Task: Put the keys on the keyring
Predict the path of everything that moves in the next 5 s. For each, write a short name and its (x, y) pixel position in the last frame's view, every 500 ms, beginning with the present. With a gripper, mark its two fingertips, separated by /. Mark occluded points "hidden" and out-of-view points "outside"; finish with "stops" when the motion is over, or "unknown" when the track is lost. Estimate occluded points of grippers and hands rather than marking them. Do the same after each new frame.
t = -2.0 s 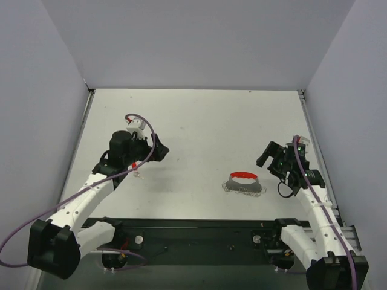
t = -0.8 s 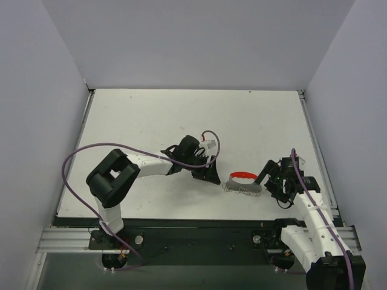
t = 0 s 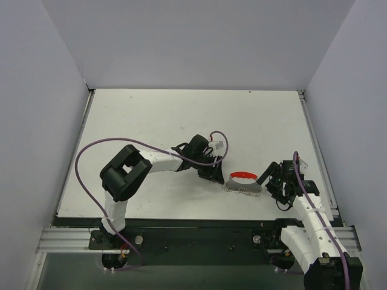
metal keyring holder with red handle: (244, 184) (244, 184) (244, 184) (242, 181) (219, 168) (212, 161) (199, 171) (204, 174) (209, 174) (203, 175) (201, 174)
robot's left gripper: (216, 181)/(225, 183) (220, 181)/(226, 183) (224, 184)/(227, 185) (224, 182)/(224, 182) (220, 158)/(220, 158) (206, 147)/(206, 147) (204, 156)/(204, 156) stops
robot's right gripper: (257, 183)/(271, 195) (257, 183)/(270, 194) (258, 181)/(272, 192) (258, 174)/(272, 185) (247, 155)/(261, 160) (219, 151)/(227, 145) (208, 151)/(211, 148) (207, 157)/(209, 151) (205, 160)/(205, 157) stops

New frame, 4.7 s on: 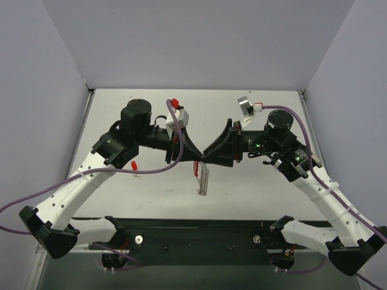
metal keyring holder with red handle: (201, 176) (200, 173) (199, 171) (198, 169) (198, 176) (199, 170) (203, 167) (203, 167) (200, 167) (205, 168) (205, 163)
robot's left gripper: (203, 158)/(203, 158) (202, 157)/(202, 157) (202, 157)/(202, 157) (192, 142)/(193, 159) (195, 142)/(193, 157) (198, 155)/(196, 163) (199, 149)/(198, 162) (198, 143)/(198, 155) (205, 147)/(204, 154) (205, 151)/(205, 151) (206, 146)/(206, 146)
robot's right gripper: (203, 160)/(203, 154) (203, 158)/(203, 156) (203, 157)/(203, 157) (203, 156)/(203, 156) (203, 160)/(203, 160) (205, 155)/(205, 155) (205, 151)/(205, 151) (205, 152)/(205, 152) (205, 152)/(205, 152) (206, 150)/(206, 150) (212, 148)/(217, 133)

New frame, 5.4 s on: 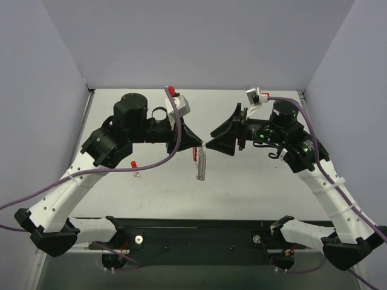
metal keyring holder with red handle: (200, 161) (197, 159) (193, 145) (192, 141) (191, 138) (194, 151) (196, 154) (195, 143) (193, 140) (201, 155) (209, 170)
robot's left gripper: (202, 143)/(202, 143) (195, 141)/(195, 141) (190, 129)/(190, 129) (190, 125)/(190, 125) (193, 125)/(193, 125) (192, 126)/(192, 126) (192, 128)/(192, 128) (192, 128)/(192, 128) (193, 130)/(194, 133) (184, 124)/(189, 136) (195, 139)/(194, 152)
robot's right gripper: (207, 144)/(210, 135) (212, 131)/(215, 122) (206, 133)/(206, 125) (199, 132)/(199, 126) (194, 131)/(194, 129) (194, 131)/(194, 127) (196, 128)/(196, 125) (197, 127)/(197, 127) (197, 132)/(197, 132) (203, 142)/(203, 142) (206, 148)/(206, 148)

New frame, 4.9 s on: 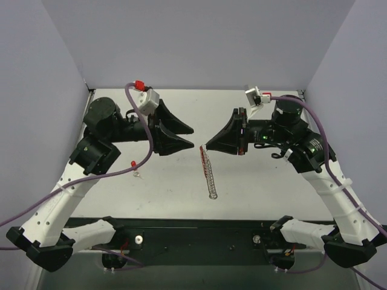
metal keyring holder with red handle: (208, 172) (212, 165) (215, 158) (209, 152) (208, 141) (208, 144) (215, 165) (209, 164) (197, 149) (202, 164) (201, 163)
robot's left gripper: (193, 130)/(194, 144) (201, 150)/(199, 163) (206, 157)/(206, 157) (205, 154)/(205, 154) (202, 141)/(202, 141) (204, 139)/(204, 139) (207, 142)/(207, 142) (206, 143)/(206, 144) (191, 132)/(193, 143) (195, 130)/(196, 140) (197, 133)/(197, 144)
robot's right gripper: (206, 146)/(206, 146) (206, 151)/(206, 151) (207, 154)/(207, 154) (213, 156)/(217, 141) (208, 150)/(210, 138) (204, 145)/(205, 138) (204, 141)/(204, 138) (204, 140)/(204, 140) (203, 141)/(203, 141) (203, 143)/(203, 142) (201, 144)/(201, 144)

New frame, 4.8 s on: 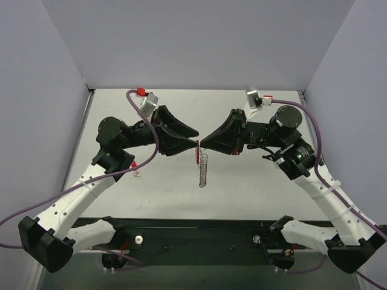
metal keyring holder with red handle: (201, 164) (200, 160) (203, 158) (207, 157) (204, 155) (206, 155) (208, 152) (208, 148) (208, 151) (208, 158) (208, 159)
robot's left gripper: (198, 133)/(198, 144) (196, 134)/(194, 147) (200, 138)/(198, 149) (205, 141)/(204, 147) (203, 132)/(202, 143) (200, 130)/(199, 138) (203, 134)/(202, 137) (205, 134)/(205, 134) (204, 138)/(204, 138) (203, 149)/(203, 149) (204, 149)/(204, 149)
robot's right gripper: (201, 143)/(201, 143) (201, 143)/(201, 143) (203, 139)/(203, 139) (204, 134)/(204, 134) (204, 133)/(204, 133) (204, 133)/(204, 133) (205, 133)/(205, 133) (205, 140)/(206, 130) (216, 137)/(219, 126) (209, 146)/(210, 140) (206, 149)/(206, 147)

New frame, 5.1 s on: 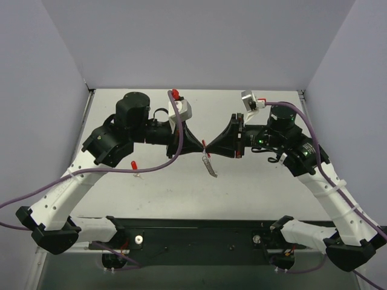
metal keyring holder with red handle: (209, 159) (202, 160) (208, 165) (198, 162) (190, 163) (160, 148) (130, 134) (114, 124) (105, 117) (108, 116) (146, 119)
key with red tag: (135, 169) (135, 169) (135, 169) (135, 169) (135, 169) (135, 169) (135, 169) (135, 169) (135, 169) hidden (204, 166)
robot's left gripper: (204, 149)/(204, 149) (204, 146)/(205, 152) (205, 148)/(206, 149) (205, 148)/(205, 148) (192, 147)/(192, 147) (157, 120)/(157, 120) (121, 117)/(122, 117) (96, 108)/(97, 107) (96, 101)/(97, 101) (95, 99)/(96, 99) (133, 102)/(134, 102)
robot's right gripper: (206, 149)/(206, 149) (206, 148)/(206, 148) (207, 148)/(207, 148) (206, 148)/(207, 146) (208, 143)/(216, 125) (186, 147)/(196, 137) (156, 177)/(168, 167) (134, 180)/(147, 169) (132, 168)/(140, 163) (144, 167)/(144, 167) (197, 158)/(198, 158)

